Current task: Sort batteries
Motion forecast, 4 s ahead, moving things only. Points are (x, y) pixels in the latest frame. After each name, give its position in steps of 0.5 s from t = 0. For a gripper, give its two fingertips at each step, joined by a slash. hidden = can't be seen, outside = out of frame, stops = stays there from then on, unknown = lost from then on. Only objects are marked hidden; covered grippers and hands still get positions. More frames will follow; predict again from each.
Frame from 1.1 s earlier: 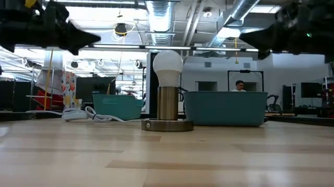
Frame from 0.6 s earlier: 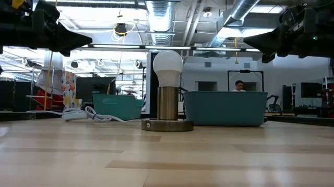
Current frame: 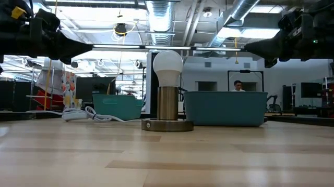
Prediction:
robot's left gripper: (92, 50)/(92, 50) (92, 56)/(92, 56) stops
robot's right gripper: (246, 46)/(246, 46) (250, 52)/(250, 53) (251, 58)/(251, 58) (258, 82)/(257, 83) stops

